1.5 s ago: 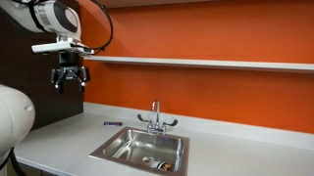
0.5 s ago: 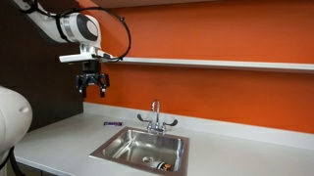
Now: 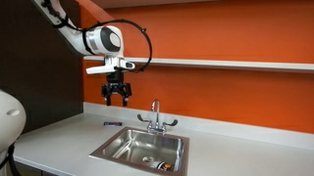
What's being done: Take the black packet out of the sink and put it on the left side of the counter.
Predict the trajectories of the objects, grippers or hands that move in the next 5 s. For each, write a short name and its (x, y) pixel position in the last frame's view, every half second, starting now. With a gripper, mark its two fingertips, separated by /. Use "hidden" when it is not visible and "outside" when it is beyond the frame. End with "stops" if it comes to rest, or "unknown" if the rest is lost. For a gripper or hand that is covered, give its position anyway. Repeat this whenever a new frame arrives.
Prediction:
gripper: (125, 106)/(110, 106) (142, 120)/(128, 117) (149, 137)/(135, 133) (155, 150)/(141, 145) (159, 155)/(145, 151) (159, 160)/(146, 155) (160, 160)/(147, 155) (159, 161)/(146, 156) (160, 163)/(148, 158) (160, 167)/(148, 162) (163, 171)/(150, 165)

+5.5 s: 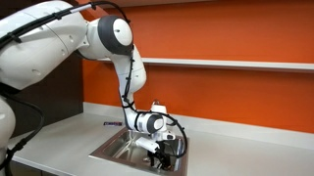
black snack packet: (161, 167) (162, 167) (163, 168) (163, 167) (162, 164) (160, 157) (155, 152) (150, 146) (139, 141) (126, 137) (112, 133)
gripper: (165, 173)/(153, 167) (163, 173)/(156, 169) (161, 170)/(160, 170) (161, 170)/(160, 170) (161, 165)/(161, 165) (160, 157)/(159, 157) (155, 152)/(154, 152) (150, 147)/(149, 146) (142, 140)/(142, 140) (129, 135)/(128, 135) (113, 133)/(112, 133)

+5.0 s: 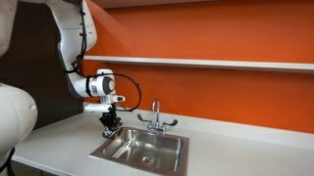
black snack packet: (112, 133) (96, 135) (89, 140) stops
gripper: (113, 133)/(112, 133) (96, 135)/(95, 135) (88, 141)/(87, 141) (90, 141)/(86, 141) (95, 139)/(82, 140) (97, 136)/(82, 136) (99, 131)/(84, 132) (105, 128)/(90, 128) (116, 130)/(103, 129) (128, 134)/(115, 132) (131, 137)/(119, 134)

